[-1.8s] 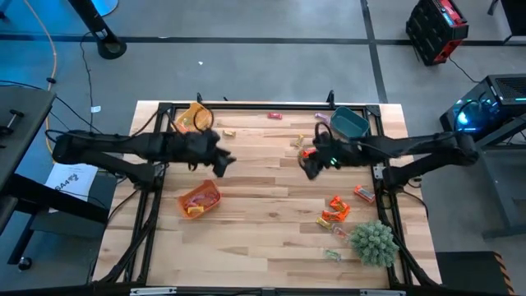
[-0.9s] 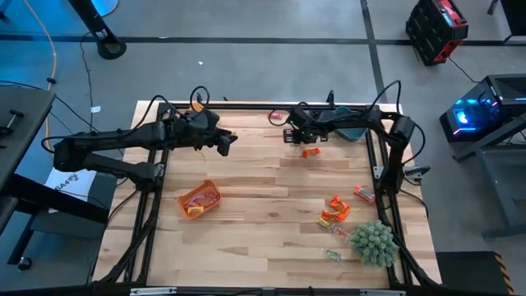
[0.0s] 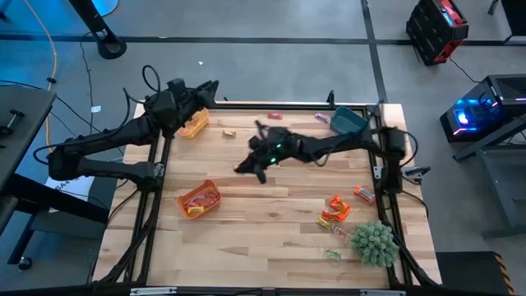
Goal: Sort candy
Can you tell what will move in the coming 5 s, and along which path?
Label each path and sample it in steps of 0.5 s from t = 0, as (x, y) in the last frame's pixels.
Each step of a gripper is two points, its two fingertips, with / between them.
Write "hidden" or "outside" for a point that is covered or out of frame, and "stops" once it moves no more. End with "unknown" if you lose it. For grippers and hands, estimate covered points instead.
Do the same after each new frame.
robot's left gripper: (211, 81)/(217, 81) (219, 84)/(223, 84) (203, 77)/(207, 78) (203, 94)/(209, 96) (224, 115)/(231, 117) (226, 122)/(232, 126) (225, 124)/(231, 129) (226, 125)/(231, 130) (224, 133)/(229, 138) (221, 132)/(222, 132) (195, 190)/(195, 191)
robot's right gripper: (235, 170)/(235, 169) (204, 188)/(204, 188) (206, 178)/(208, 170) (230, 120)/(236, 117) (254, 83)/(259, 78) (273, 87)/(278, 79) (304, 107)/(310, 99) (320, 129)/(325, 126) (318, 128)/(323, 125) (318, 128)/(323, 124) (308, 123)/(311, 119)

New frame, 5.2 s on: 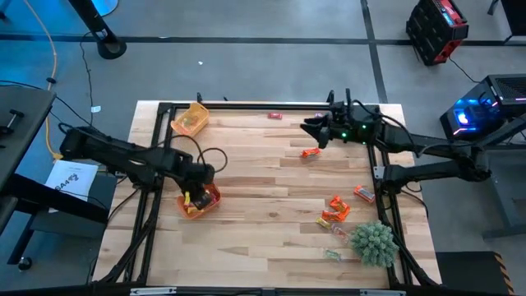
pink wrapped candy: (275, 116) (275, 116) (275, 116) hidden hidden (222, 160) (216, 172) (209, 187) (205, 196) stops
robot's left gripper: (199, 198)/(200, 199) (212, 177)/(217, 181) (233, 140)/(238, 143) (236, 140)/(241, 143) (240, 134)/(245, 136) (216, 105)/(219, 109) (208, 105)/(210, 108) (208, 106)/(210, 110) (206, 106)/(208, 110) (204, 101)/(207, 105) (202, 96)/(205, 100)
robot's right gripper: (301, 125)/(304, 121) (291, 110)/(296, 107) (279, 102)/(286, 97) (272, 118)/(278, 113) (272, 122)/(273, 122) (233, 147)/(233, 147) (204, 185)/(204, 185) (205, 187)/(207, 179) (278, 105)/(286, 97) (315, 119)/(323, 114) (316, 125)/(323, 119)

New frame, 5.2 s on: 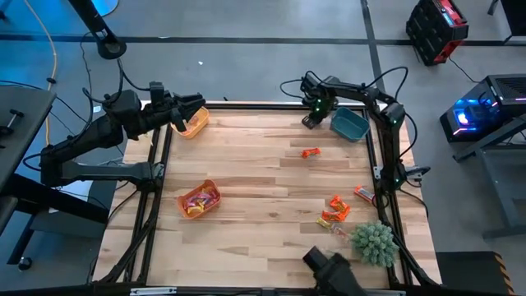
beige wrapped candy: (200, 197) (200, 197) (200, 197) (200, 197) (200, 197) hidden hidden hidden (221, 170) stops
pink wrapped candy: (205, 196) (205, 196) (205, 196) (205, 196) (205, 196) hidden hidden hidden (222, 165) stops
purple wrapped candy: hidden (230, 167) (216, 175) (209, 187) (210, 192) hidden hidden hidden hidden (223, 162) (223, 162)
red-orange basket: (199, 200) (199, 200) (199, 200) (199, 200) (199, 200) (199, 200) (199, 200) (210, 192) (219, 173) (221, 169) (221, 169)
robot's left gripper: (202, 96)/(205, 99) (202, 96)/(205, 99) (203, 98)/(206, 102) (204, 99)/(206, 102) (215, 124)/(217, 128) (222, 167)/(227, 173) (210, 193)/(210, 193) (220, 178)/(220, 178) (229, 154)/(229, 154) (232, 147)/(232, 147) (229, 143)/(229, 143)
robot's right gripper: (314, 127)/(316, 126) (261, 153)/(261, 153) (217, 177)/(217, 176) (208, 200)/(210, 192) (248, 187)/(247, 177) (286, 183)/(288, 174) (288, 170)/(291, 167) (285, 163)/(288, 161) (284, 167)/(286, 165) (298, 149)/(301, 146) (306, 154)/(312, 147)

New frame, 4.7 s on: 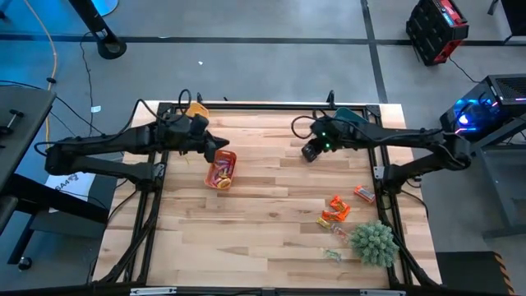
teal basket: (350, 124) (350, 124) (350, 124) (350, 124) (350, 124) (349, 125) (346, 128) (341, 133) (327, 150) (316, 163) (317, 161)
robot's right gripper: (306, 146)/(310, 143) (307, 157)/(312, 148) (309, 161)/(311, 157) (331, 118)/(334, 115) (338, 123)/(344, 120) (340, 137)/(347, 135) (342, 131)/(348, 130) (335, 141)/(335, 141) (316, 160)/(316, 160) (299, 158)/(299, 158) (286, 173)/(287, 173)

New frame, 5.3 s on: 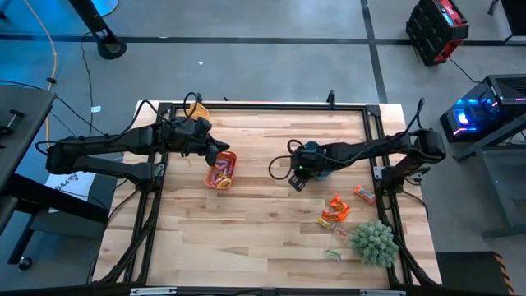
robot's right gripper: (297, 174)/(300, 170) (300, 171)/(305, 167) (299, 173)/(304, 169) (301, 175)/(306, 171) (303, 179)/(304, 178) (312, 158)/(312, 158) (328, 164)/(331, 161) (353, 183)/(358, 178) (356, 190)/(361, 186) (365, 197)/(368, 193) (335, 178)/(335, 178)

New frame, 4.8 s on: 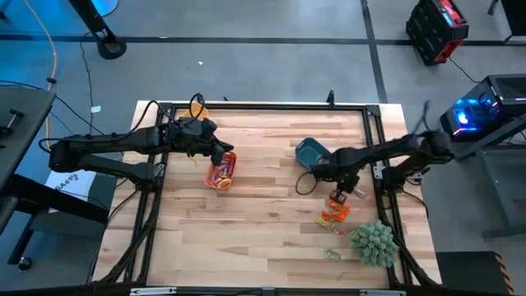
orange and silver candy bar: (356, 192) hidden (306, 155) stops
orange wrapped candy: (339, 205) (339, 205) (339, 205) (339, 205) (338, 202) (326, 176) hidden hidden (314, 152) stops
orange wrapped candy: (333, 216) (333, 216) (333, 216) (333, 216) (333, 216) (333, 216) (333, 216) (333, 216) (333, 216) (328, 208) (309, 177)
robot's right gripper: (351, 189)/(351, 189) (317, 151)/(317, 151) (326, 167)/(331, 161) (334, 197)/(339, 193) (334, 201)/(336, 199) (311, 163)/(312, 163) (316, 150)/(321, 146) (328, 202)/(333, 196) (335, 218)/(339, 212) (337, 217)/(337, 216) (313, 170)/(315, 169)

